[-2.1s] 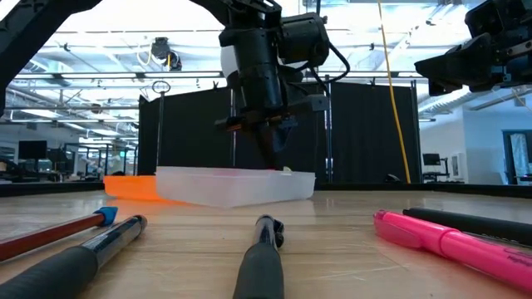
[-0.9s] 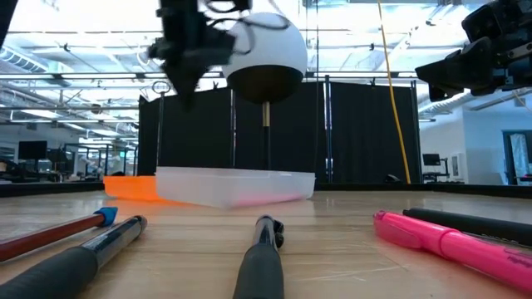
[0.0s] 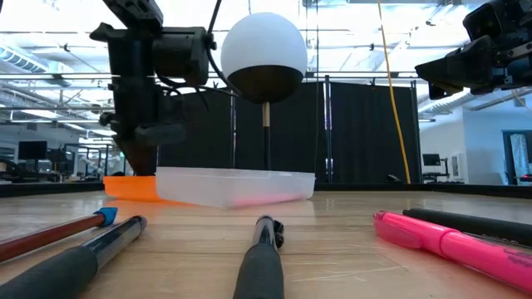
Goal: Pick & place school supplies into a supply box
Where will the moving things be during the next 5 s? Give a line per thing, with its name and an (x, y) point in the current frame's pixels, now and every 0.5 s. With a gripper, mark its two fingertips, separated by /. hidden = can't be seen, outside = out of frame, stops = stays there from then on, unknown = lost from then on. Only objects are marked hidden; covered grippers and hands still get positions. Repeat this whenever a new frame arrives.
clear supply box with orange lid: (211, 187) (211, 187) (202, 187) (190, 188) (177, 189) (170, 189) (170, 189) (163, 189) (155, 189) stops
robot's left gripper: (145, 183)/(145, 183) (139, 185)/(139, 185) (130, 187)/(130, 187) (122, 189)/(122, 189) (127, 195)/(127, 195) (146, 183)/(146, 183) (92, 180)/(92, 180) (60, 192)/(60, 192) (63, 199)/(63, 199) (82, 191)/(82, 191) (174, 101)/(174, 101)

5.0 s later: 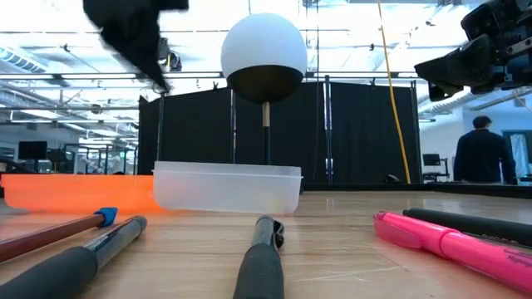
black marker pen: (478, 227) (478, 227) (478, 227) (478, 227) (478, 227) (478, 227) (478, 227) (478, 227) (477, 227) (448, 189) (331, 44)
robot's left gripper: (174, 101)/(174, 101) outside (135, 47)/(135, 47) (137, 103)/(137, 103) (146, 118)/(145, 118) (145, 124)/(144, 124) (147, 122)/(146, 122) (147, 121)/(147, 121) (146, 123)/(146, 123) (147, 122)/(146, 122) (148, 118)/(148, 118)
robot's right gripper: (424, 70)/(424, 70) (424, 94)/(424, 94) (413, 51)/(413, 51) (370, 10)/(370, 10) outside outside (449, 167)/(499, 178) outside outside outside (301, 48)/(304, 50)

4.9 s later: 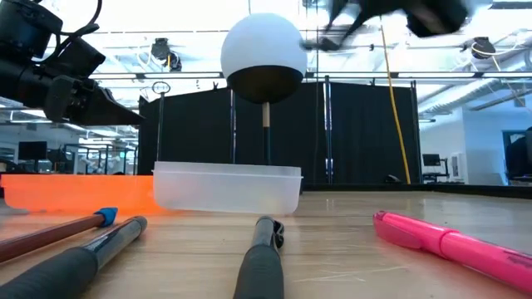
black marker pen: (353, 30) (241, 98) (249, 127) (256, 156) (257, 159) (251, 159) hidden hidden hidden hidden hidden
robot's left gripper: (148, 119)/(147, 119) (148, 117)/(148, 117) (146, 119)/(147, 119) (147, 118)/(147, 119) (147, 118)/(147, 118) (147, 119)/(147, 119) (147, 119)/(148, 120) (148, 120)/(147, 121) (142, 136)/(142, 136) (139, 143)/(139, 143) (146, 80)/(146, 80)
robot's right gripper: (330, 52)/(333, 54) (219, 109)/(222, 111) (217, 150)/(220, 152) (233, 183)/(236, 185) (236, 188)/(238, 190) (215, 171)/(231, 184) (234, 39)/(243, 54) (331, 41)/(331, 41) (374, 24)/(374, 24) (411, 52)/(411, 52) (420, 66)/(420, 66)

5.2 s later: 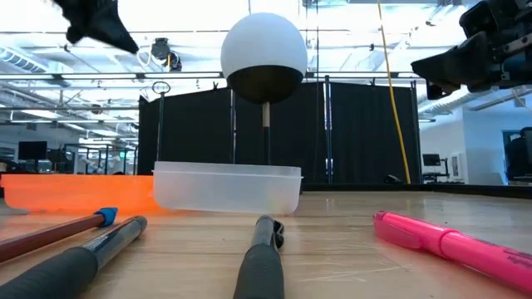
red pencil with blue eraser: (52, 234) (52, 234) (52, 234) (52, 234) (52, 234) (52, 234) (52, 234) (52, 234) (50, 232) (51, 153) (96, 51)
robot's left gripper: (143, 54)/(143, 54) (117, 26)/(117, 26) (107, 29)/(108, 28) (106, 120)/(109, 119) (134, 140)/(147, 133) (117, 163)/(155, 148) (98, 197)/(132, 191) (100, 215)/(134, 211) (94, 247)/(127, 247) (107, 242)/(112, 242) (189, 44)/(192, 41)
robot's right gripper: (419, 61)/(419, 61) (423, 47)/(423, 47) (438, 38)/(438, 38) (438, 39)/(438, 39) (438, 38)/(438, 38) (437, 31)/(437, 31) stops

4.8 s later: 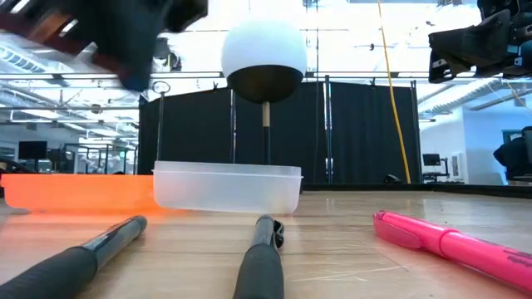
red pencil with blue eraser: (58, 42) (152, 65) (194, 120) hidden hidden hidden hidden hidden hidden hidden hidden
robot's left gripper: (143, 106)/(147, 104) (229, 78)/(231, 77) (240, 130)/(242, 130) (238, 168)/(240, 168) (246, 173)/(248, 173) (237, 172)/(241, 173) (235, 172)/(242, 173) (242, 133)/(259, 132) (222, 41)/(222, 40) (185, 75)/(185, 75) (159, 79)/(159, 79)
robot's right gripper: (437, 33)/(437, 33) (437, 31)/(437, 31) (437, 33)/(437, 33) (438, 37)/(438, 37) (437, 36)/(437, 36) (437, 36)/(437, 36) (438, 38)/(438, 38) (438, 38)/(438, 38) (440, 59)/(440, 59) (442, 69)/(442, 69) (439, 55)/(439, 55)

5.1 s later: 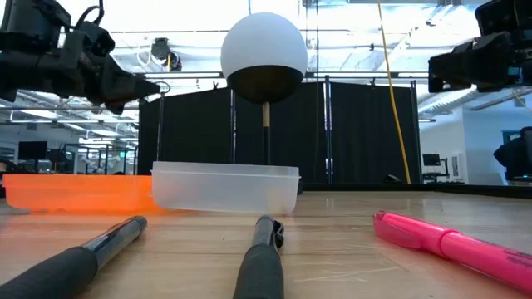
pink highlighter: (461, 247) (461, 247) (461, 247) (461, 247) (461, 247) (461, 247) (462, 249) (465, 250) (462, 246) (445, 225) (427, 204)
robot's left gripper: (161, 85)/(161, 84) (158, 112)/(158, 112) (158, 112)/(158, 112) (159, 111)/(158, 110) (159, 112)/(158, 111) (157, 110)/(155, 109) (157, 110)/(155, 109) (153, 123)/(151, 122) (150, 130)/(149, 128) (149, 131)/(148, 130) (147, 134)/(145, 133)
robot's right gripper: (438, 59)/(438, 59) (401, 20)/(401, 20) outside (456, 62)/(456, 62) (407, 57)/(450, 90) (451, 200)/(524, 229) outside outside outside outside outside

